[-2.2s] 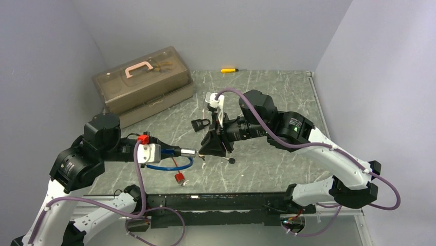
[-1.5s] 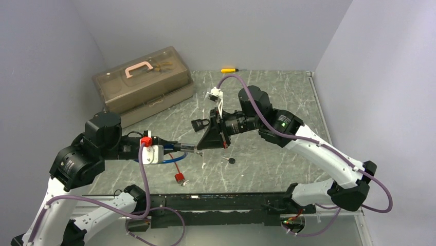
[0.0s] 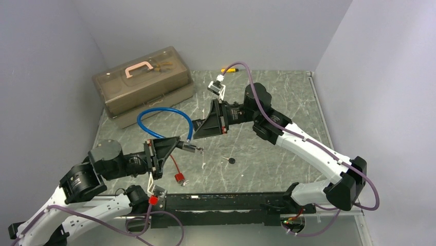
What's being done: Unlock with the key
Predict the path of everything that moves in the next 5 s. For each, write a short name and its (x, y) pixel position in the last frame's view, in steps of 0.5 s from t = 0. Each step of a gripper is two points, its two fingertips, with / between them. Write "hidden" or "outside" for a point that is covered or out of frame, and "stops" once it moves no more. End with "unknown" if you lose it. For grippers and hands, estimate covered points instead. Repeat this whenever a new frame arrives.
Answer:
blue cable lock: (167, 129) (171, 132) (176, 136) (179, 138) (174, 131) (179, 145) (178, 153) (180, 157) (186, 158) stops
bunch of silver keys: (200, 151) (196, 152) (195, 141) (199, 128) (183, 106) (180, 111) hidden hidden hidden hidden (170, 122)
robot's left gripper: (180, 140)/(179, 141) (178, 137)/(178, 138) (172, 131)/(173, 132) (180, 130)/(181, 132) (163, 104)/(164, 106) (163, 119)/(164, 120) (164, 133)/(165, 134) (162, 132)/(163, 134) (154, 123)/(165, 136) (155, 126)/(165, 140) (154, 126)/(164, 141)
robot's right gripper: (193, 135)/(193, 135) (213, 120)/(216, 114) (208, 142)/(208, 121) (191, 141)/(191, 135) (201, 134)/(202, 132) (200, 152)/(202, 151) (206, 159)/(209, 157) (209, 155)/(219, 152) (223, 154)/(236, 151) (230, 164)/(244, 161) (230, 159)/(236, 159)

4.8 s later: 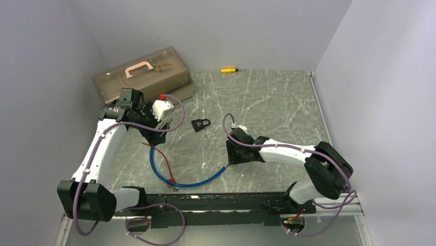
black-headed key: hidden (236, 173) hidden hidden hidden hidden hidden (198, 110) (193, 104) (190, 105) (187, 106)
robot's left gripper: (155, 126)/(165, 141) (154, 125)/(165, 141) (154, 122)/(165, 138) (156, 120)/(166, 138) (159, 120)/(168, 138) (159, 120)/(168, 139) (171, 115)/(180, 139) (180, 107)/(193, 131) (186, 95)/(201, 117) (183, 92)/(194, 106) (183, 92)/(192, 104)
robot's right gripper: (230, 161)/(239, 159) (232, 158)/(241, 157) (226, 171)/(239, 166) (229, 176)/(240, 171) (231, 173)/(235, 170) (231, 167)/(236, 165) (208, 132)/(213, 131) (199, 104)/(202, 103) (191, 102)/(193, 101) (191, 101)/(192, 100) (187, 102)/(188, 101)

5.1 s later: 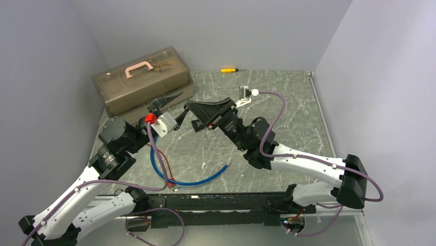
black-headed key: (186, 106) (186, 103) (196, 125) (200, 139) (199, 139) (196, 138) (194, 138) (192, 137) stops
robot's left gripper: (183, 93)/(192, 104) (187, 99)/(187, 99) (194, 122)/(194, 122) (199, 142)/(199, 142) (199, 144)/(199, 144) (189, 127)/(191, 156) (191, 130)/(193, 153) (191, 139)/(191, 140) (189, 140)/(189, 140) stops
robot's right gripper: (187, 102)/(188, 102) (186, 102)/(187, 102) (202, 105)/(209, 92) (194, 151)/(195, 134) (194, 139)/(194, 138) (214, 137)/(214, 136) (199, 133)/(199, 132) (194, 135)/(194, 134) (190, 141)/(193, 128) (187, 146)/(188, 132) (193, 147)/(193, 137)

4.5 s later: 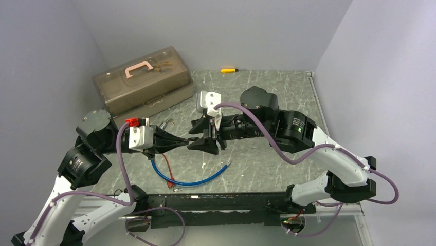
black-headed key: (191, 140) (191, 140) (191, 140) (191, 140) (191, 140) (191, 140) (194, 137) (217, 127) (229, 125) stops
robot's left gripper: (189, 142)/(189, 142) (189, 143)/(189, 143) (190, 142)/(190, 142) (190, 142)/(190, 142) (190, 142)/(190, 142) (190, 142)/(190, 142) (188, 124)/(190, 153) (186, 107)/(194, 126) (195, 108)/(202, 122) (185, 112)/(191, 120) (191, 120)/(195, 130)
robot's right gripper: (188, 146)/(189, 133) (193, 147)/(193, 136) (195, 141)/(195, 136) (193, 143)/(193, 136) (192, 143)/(192, 137) (192, 140)/(192, 138) (194, 137)/(194, 136) (224, 123)/(225, 122) (238, 126)/(239, 125) (236, 125)/(236, 124) (234, 125)/(234, 124)

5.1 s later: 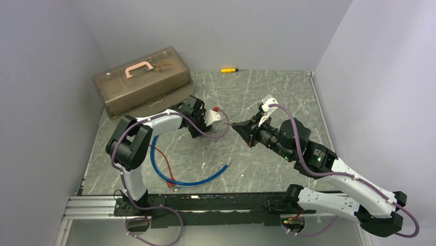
black-headed key: (231, 124) (235, 124) (239, 123) (242, 120) (247, 117) stops
robot's left gripper: (197, 125)/(200, 135) (192, 118)/(194, 134) (205, 115)/(198, 132) (212, 120)/(202, 133) (209, 129)/(201, 138) (206, 144)/(200, 153) (197, 101)/(193, 116) (198, 112)/(192, 125) (204, 125)/(196, 137) (209, 123)/(198, 136) (210, 127)/(199, 136)
robot's right gripper: (234, 125)/(234, 124) (239, 124)/(239, 123) (243, 123)/(243, 123) (246, 120)/(247, 120) (250, 118)/(250, 117) stops

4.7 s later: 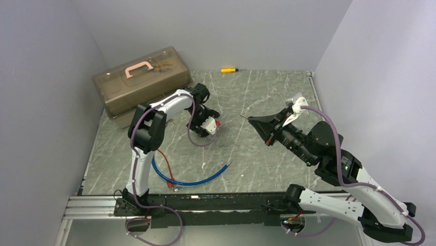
black-headed key: (246, 117) (247, 117) (247, 117) (245, 117) (249, 117) (252, 116) (255, 117) stops
robot's left gripper: (210, 122)/(199, 133) (208, 129)/(200, 136) (196, 135)/(196, 135) (192, 154)/(189, 160) (195, 130)/(189, 136) (207, 136)/(192, 146) (208, 143)/(194, 150) (204, 143)/(195, 148) (207, 152)/(197, 156) (202, 162)/(187, 167) (207, 161)/(191, 166)
robot's right gripper: (249, 118)/(250, 118) (251, 118)/(251, 118) (250, 118)/(250, 118) (248, 117)/(249, 117) (256, 118)/(256, 117) (255, 118)/(256, 117) (259, 117)/(259, 117) stops

